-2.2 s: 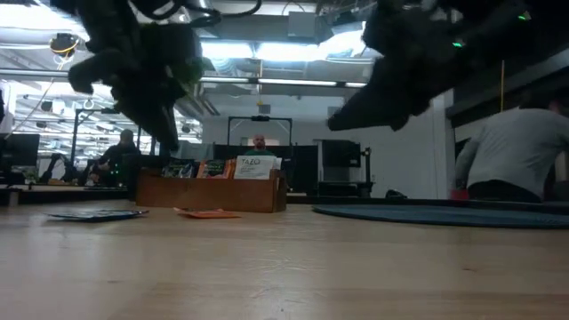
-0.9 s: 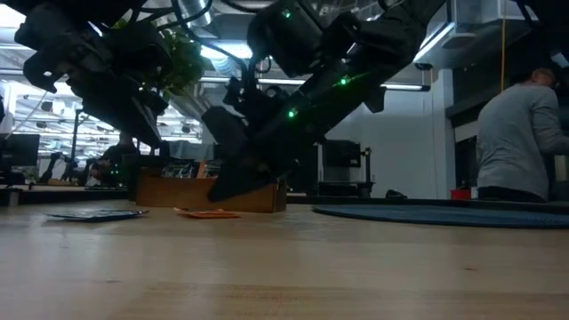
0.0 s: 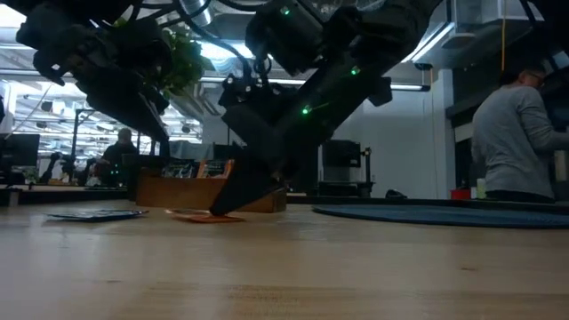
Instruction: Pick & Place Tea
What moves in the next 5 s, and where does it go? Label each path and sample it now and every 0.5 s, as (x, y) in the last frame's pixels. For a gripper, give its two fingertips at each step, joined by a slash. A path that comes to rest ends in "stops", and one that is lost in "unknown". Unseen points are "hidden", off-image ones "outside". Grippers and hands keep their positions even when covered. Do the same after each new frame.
orange tea packet: (205, 216) (231, 219) (266, 220) (266, 219) (265, 213) (263, 208) (262, 205) (262, 205) (262, 201) (258, 181) (244, 156)
robot's left gripper: (165, 140)/(165, 140) (172, 126)/(172, 125) (185, 123)/(185, 122) (193, 140)/(192, 139) (198, 136)/(198, 136) (203, 139)/(204, 136) (218, 158)/(223, 141) (241, 190)/(249, 171) (247, 195)/(253, 183) (246, 188)/(246, 187) (230, 139)/(230, 139)
robot's right gripper: (223, 231)/(223, 230) (261, 238)/(261, 237) (278, 183)/(278, 183) (284, 202)/(284, 202) (289, 213)/(289, 213) (287, 222)/(287, 222) (288, 224)/(288, 224) (286, 223)/(286, 223) (285, 223)/(285, 223) (285, 221)/(285, 221) (305, 143)/(305, 143)

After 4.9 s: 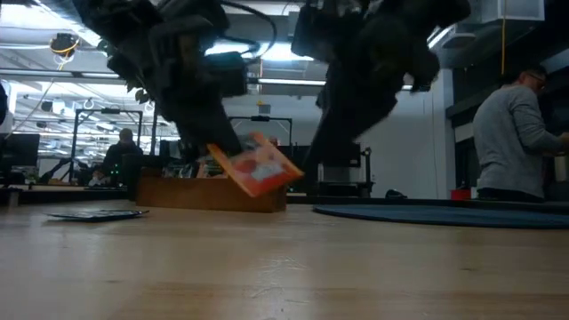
orange tea packet: (255, 165) (210, 126) (201, 116) (203, 136) (206, 151) (209, 163) (210, 172) (211, 177) stops
dark purple tea packet: (97, 215) (97, 215) (97, 215) (97, 215) (97, 215) (97, 215) (97, 215) (97, 215) (97, 215) (105, 216) (126, 219)
robot's left gripper: (239, 151)/(239, 151) (191, 112)/(191, 111) (190, 107)/(190, 106) (194, 128)/(194, 128) (197, 151)/(197, 151) (206, 149)/(204, 150) (208, 148)/(203, 150) (200, 121)/(200, 121) (155, 122)/(155, 122) (90, 172)/(90, 172) (77, 207)/(77, 207)
robot's right gripper: (307, 162)/(307, 162) (295, 143)/(295, 143) (308, 147)/(308, 147) (299, 138)/(299, 138) (297, 135)/(297, 135) (297, 135)/(297, 135) (297, 136)/(297, 136) (297, 134)/(297, 136) (297, 135)/(297, 136) (301, 136)/(301, 137) (305, 134)/(304, 135)

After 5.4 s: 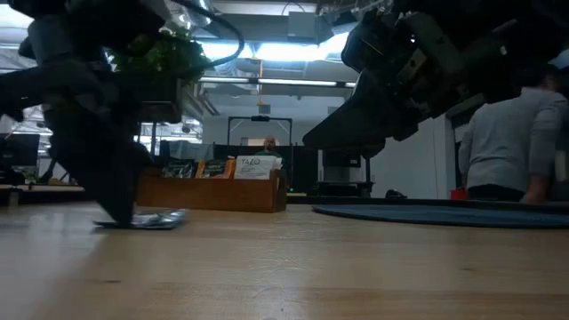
dark purple tea packet: (142, 220) (174, 221) (194, 221) (194, 221) (191, 221) (186, 220) (186, 219) (195, 219) (208, 217) (224, 215) (232, 213)
robot's left gripper: (118, 227)/(118, 227) (211, 183)/(211, 183) (174, 172)/(174, 172) (175, 188)/(175, 188) (169, 208)/(169, 208) (174, 205)/(174, 205) (178, 221)/(178, 221) (181, 220)/(181, 220) (192, 214)/(192, 214) (196, 217)/(196, 217) (206, 220)/(206, 220)
robot's right gripper: (305, 134)/(305, 135) (305, 135)/(305, 136) (305, 133)/(304, 135) (304, 131)/(304, 134) (304, 132)/(304, 134) (304, 132)/(304, 134) (304, 132)/(304, 134) (309, 140)/(309, 144) (306, 143)/(312, 157) (287, 125)/(299, 155) (290, 144)/(306, 175)

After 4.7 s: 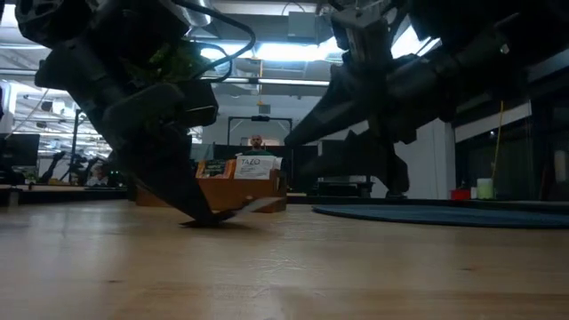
dark purple tea packet: (231, 213) (232, 214) (228, 220) (233, 221) (239, 222) (242, 222) (242, 222) (249, 221) (251, 221) (255, 220) (267, 219)
robot's left gripper: (203, 222)/(203, 222) (207, 219)/(207, 219) (211, 217)/(211, 217) (210, 217)/(210, 217) (212, 215)/(212, 215) (222, 203)/(222, 203) (221, 196)/(221, 196) (218, 221)/(218, 221) (222, 221)/(222, 221) (231, 216)/(231, 216) (244, 222)/(244, 222)
robot's right gripper: (285, 134)/(298, 164) (286, 158)/(305, 187) (263, 180)/(285, 208) (245, 184)/(268, 212) (275, 192)/(291, 207) (279, 156)/(292, 170) (278, 149)/(292, 165) (276, 144)/(290, 161) (292, 176)/(308, 194) (283, 191)/(300, 207) (279, 199)/(301, 220)

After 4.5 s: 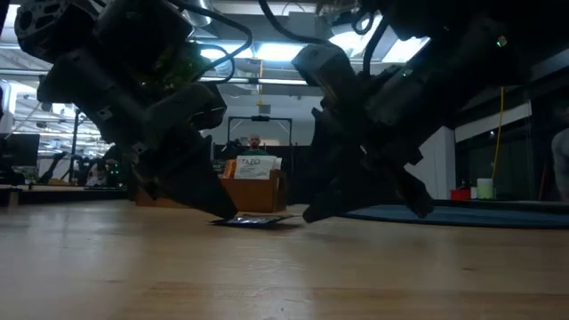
dark purple tea packet: (255, 220) (267, 219) (269, 217) (269, 204) (298, 165) (300, 140) (292, 136) (285, 132) (277, 127) (255, 109) (230, 96)
robot's left gripper: (231, 216)/(231, 216) (244, 222)/(244, 222) (249, 218)/(249, 218) (256, 203)/(257, 202) (273, 93)/(271, 78) (281, 97)/(279, 78) (288, 93)/(286, 71) (299, 97)/(298, 76) (298, 101)/(298, 93) (289, 101)/(289, 101) (244, 70)/(244, 70)
robot's right gripper: (283, 191)/(300, 207) (279, 199)/(301, 220) (281, 199)/(294, 211) (288, 201)/(289, 202) (326, 162)/(326, 162) (326, 133)/(326, 133) (319, 124)/(319, 124) (306, 117)/(306, 117) (304, 119)/(304, 119) (306, 120)/(306, 124) (327, 116)/(326, 120)

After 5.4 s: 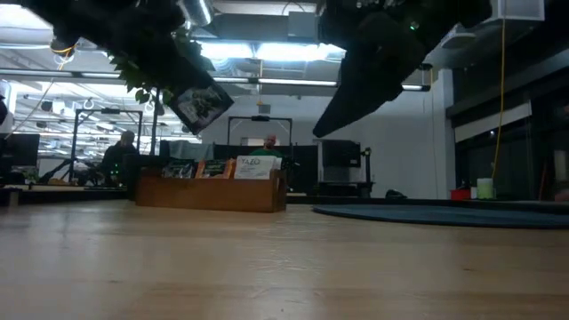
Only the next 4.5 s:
dark purple tea packet: (200, 104) (184, 127) (180, 138) (176, 149) (179, 157) (181, 164) (180, 176) stops
robot's left gripper: (210, 82)/(210, 82) (190, 106)/(190, 106) (179, 121)/(179, 121) (179, 130)/(179, 130) (186, 142)/(186, 142) (184, 151)/(184, 151) (187, 149)/(186, 147) (189, 108)/(188, 104) (187, 80)/(187, 80) (187, 88)/(187, 88)
robot's right gripper: (316, 129)/(316, 129) (306, 124)/(306, 124) (300, 117)/(300, 117) (291, 106)/(291, 106) (289, 103)/(290, 103) (287, 99)/(287, 99) (287, 99)/(287, 99) (290, 74)/(290, 74) (314, 66)/(314, 66) (384, 72)/(384, 73)

